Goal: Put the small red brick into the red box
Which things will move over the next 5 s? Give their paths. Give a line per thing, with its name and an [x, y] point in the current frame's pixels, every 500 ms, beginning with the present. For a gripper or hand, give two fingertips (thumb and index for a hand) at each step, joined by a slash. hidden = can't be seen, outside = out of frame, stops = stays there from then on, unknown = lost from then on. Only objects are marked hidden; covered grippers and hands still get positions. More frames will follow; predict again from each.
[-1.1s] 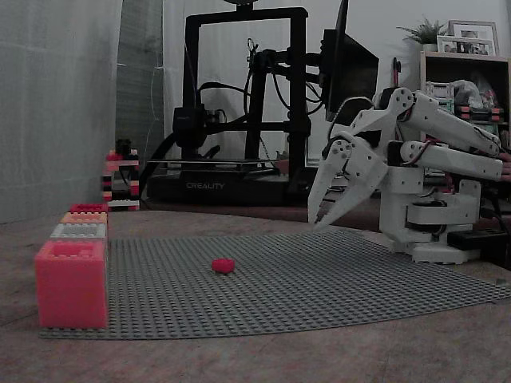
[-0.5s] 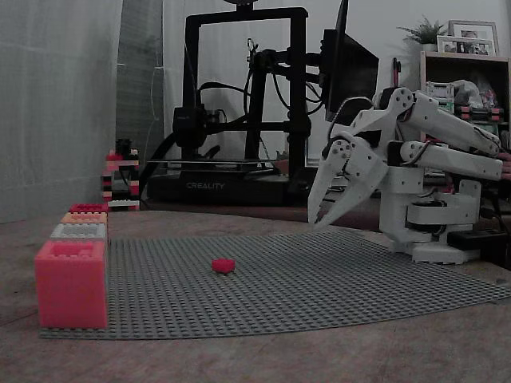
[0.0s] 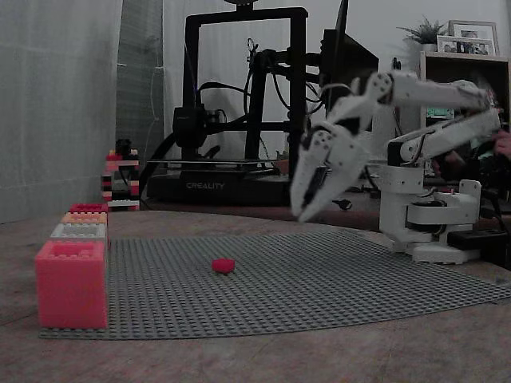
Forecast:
small red brick: [224, 266] [224, 266] [224, 266] [224, 266] [224, 266] [224, 266] [224, 266] [224, 264] [192, 232] [140, 180] [107, 184]
human hand: [496, 150]/[492, 136] [486, 136]/[481, 123] [480, 132]/[475, 119] [478, 133]/[472, 121] [476, 133]/[469, 122] [475, 134]/[467, 123] [474, 135]/[466, 124] [474, 135]/[466, 124] [469, 136]/[462, 125] [461, 139]/[454, 126] [454, 144]/[446, 134]
gripper: [298, 219]/[298, 219] [258, 219]/[258, 219] [250, 234]/[242, 235] [244, 247]/[232, 249] [236, 259]/[223, 261] [228, 267]/[213, 268] [228, 275]/[214, 277] [226, 275]/[219, 276] [209, 254]/[200, 253] [134, 177]/[126, 172] [107, 193]/[101, 187]

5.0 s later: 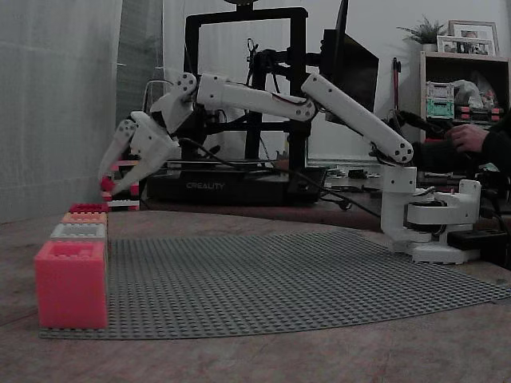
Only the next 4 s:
small red brick: [107, 184] [99, 193] [97, 193] hidden hidden hidden hidden hidden hidden
human hand: [454, 144]/[446, 134] [452, 145]/[444, 136] [452, 145]/[444, 136] [457, 142]/[451, 131] [476, 136]/[475, 122] [492, 152]/[494, 141] [497, 170]/[500, 159] [503, 172]/[502, 160] outside
gripper: [107, 193]/[101, 187] [99, 201]/[93, 195] [96, 202]/[88, 194] [98, 198]/[96, 195] [144, 146]/[144, 146] [292, 222]/[291, 222] [315, 231]/[314, 231] stops

